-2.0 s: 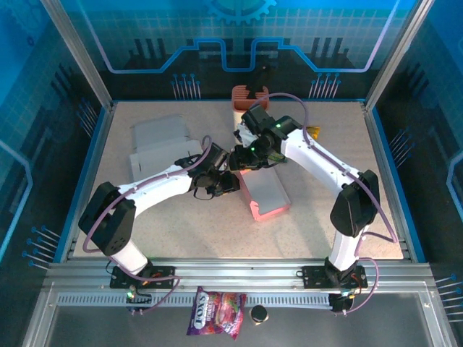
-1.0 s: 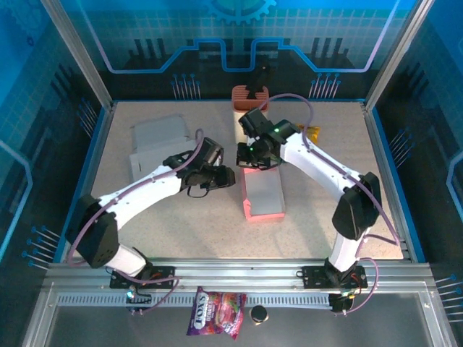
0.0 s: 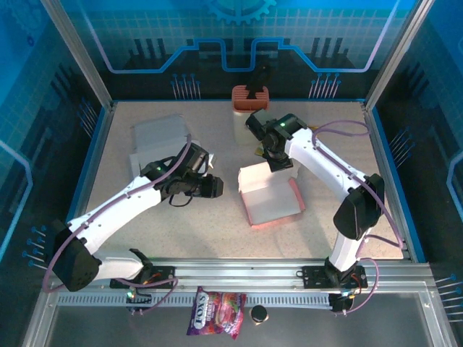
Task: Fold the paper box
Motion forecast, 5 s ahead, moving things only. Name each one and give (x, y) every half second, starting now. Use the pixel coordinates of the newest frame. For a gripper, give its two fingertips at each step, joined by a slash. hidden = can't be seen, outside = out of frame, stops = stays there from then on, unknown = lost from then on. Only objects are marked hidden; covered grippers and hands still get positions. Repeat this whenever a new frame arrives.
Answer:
pink paper box: (270, 193) (270, 192) (271, 192) (269, 190) (266, 188) (254, 178) (240, 166) (239, 165) (238, 169) (235, 170) (231, 174)
robot's left gripper: (211, 189)/(221, 190) (220, 190)/(231, 191) (229, 184)/(239, 186) (235, 179)/(240, 180) (236, 173)/(237, 173) (220, 161)/(221, 161) (212, 149)/(212, 149) (212, 154)/(213, 154) (214, 158)/(214, 158) (214, 156)/(215, 156) (213, 174)/(213, 174)
robot's right gripper: (278, 160)/(278, 160) (293, 140)/(302, 150) (299, 167)/(313, 165) (293, 167)/(301, 164) (294, 164)/(294, 164) (278, 156)/(278, 156) (269, 147)/(269, 147) (264, 151)/(264, 151) (265, 155)/(265, 155) (265, 154)/(265, 154) (260, 159)/(260, 159)

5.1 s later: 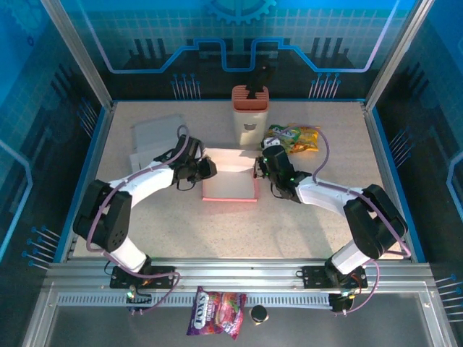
pink paper box: (231, 176) (231, 174) (230, 172) (229, 171) (229, 169) (231, 166) (235, 167) (238, 171) (241, 174) (242, 177) (243, 178)
robot's left gripper: (211, 173)/(215, 172) (195, 170)/(209, 169) (191, 157)/(204, 159) (201, 157)/(202, 157) (202, 153)/(202, 153) (207, 152)/(207, 152) (210, 161)/(210, 161) (212, 167)/(213, 167) (213, 170)/(213, 170) (214, 173)/(214, 173) (214, 174)/(214, 174)
robot's right gripper: (260, 159)/(260, 159) (260, 156)/(260, 156) (258, 155)/(259, 155) (257, 155)/(257, 155) (256, 153)/(256, 153) (258, 152)/(258, 152) (259, 159)/(263, 158) (252, 169)/(271, 171) (271, 156)/(279, 170) (253, 151)/(255, 162) (249, 158)/(250, 165)

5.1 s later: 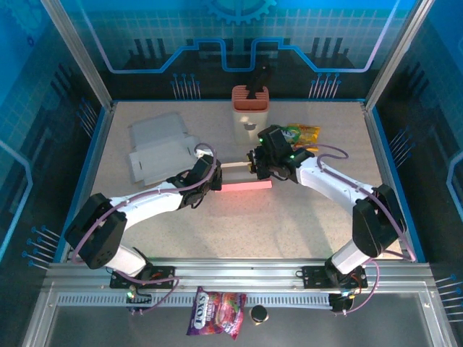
robot's left gripper: (214, 174)/(214, 174) (208, 179)/(218, 179) (202, 187)/(216, 183) (212, 189)/(221, 184) (217, 185)/(222, 182) (217, 189)/(221, 186) (215, 193)/(219, 191) (214, 192)/(219, 190) (214, 192)/(219, 190) (214, 192)/(219, 191) (218, 194)/(222, 193)
robot's right gripper: (249, 160)/(250, 164) (251, 169)/(251, 169) (254, 181)/(254, 181) (254, 182)/(254, 182) (254, 182)/(254, 182) (254, 186)/(255, 187) (256, 185)/(261, 197) (275, 160)/(283, 166) (263, 178)/(272, 180) (264, 181)/(267, 182) (269, 192)/(275, 193)

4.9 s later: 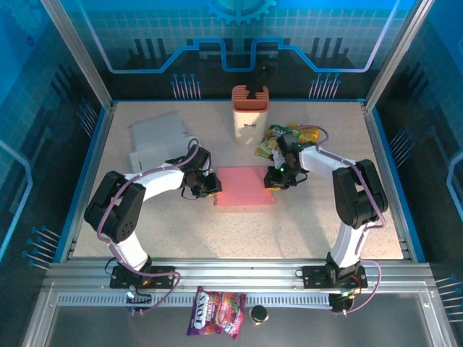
pink paper box: (244, 186) (247, 187) (247, 187) (244, 183) (244, 183) (249, 190) (253, 197) (259, 196) (259, 189) stops
robot's left gripper: (216, 193)/(220, 192) (220, 196)/(222, 195) (220, 196)/(220, 196) (218, 195)/(218, 195) (217, 186)/(224, 186) (230, 193)/(237, 205) (230, 193)/(235, 209) (237, 192)/(240, 202) (237, 189)/(241, 197) (236, 190)/(240, 198) (234, 191)/(239, 199)
robot's right gripper: (267, 188)/(271, 189) (272, 191)/(284, 194) (264, 184)/(276, 188) (255, 176)/(263, 181) (256, 176)/(259, 180) (266, 180)/(269, 186) (269, 191)/(271, 199) (274, 194)/(278, 208) (297, 172)/(301, 188) (273, 181)/(279, 192) (269, 178)/(274, 188)

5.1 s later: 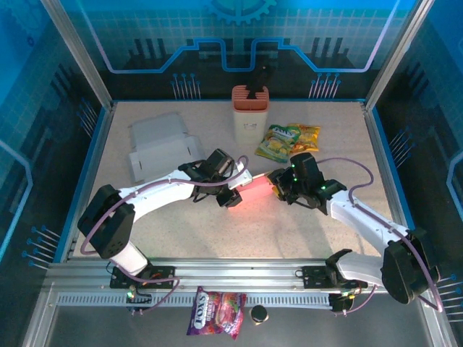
robot's left gripper: (234, 191)/(239, 199) (234, 191)/(239, 199) (234, 193)/(237, 201) (231, 196)/(234, 204) (231, 196)/(234, 203) (231, 196)/(234, 203) (231, 196)/(234, 203) (231, 195)/(234, 202) (230, 193)/(234, 202) (225, 184)/(233, 196) (209, 183)/(218, 189)
robot's right gripper: (270, 179)/(274, 188) (270, 181)/(272, 186) (286, 162)/(294, 166) (287, 176)/(295, 175) (279, 176)/(284, 174) (280, 177)/(283, 175) (281, 175)/(281, 175) (282, 176)/(282, 176) (281, 180)/(281, 180) stops

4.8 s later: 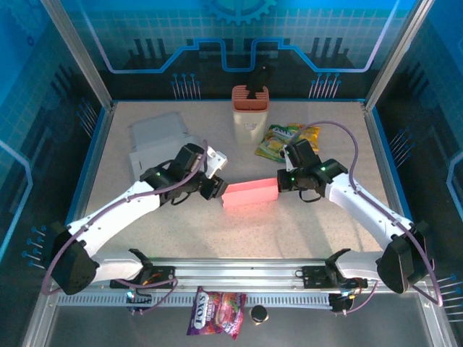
robot's right gripper: (282, 181)/(282, 181) (280, 181)/(281, 181) (280, 181)/(280, 180) (280, 181)/(280, 180) (280, 180)/(281, 180) (281, 180)/(281, 180) (281, 180)/(282, 180) (281, 180)/(282, 180) (281, 180)/(281, 180) (278, 170)/(290, 180) (277, 173)/(281, 190)

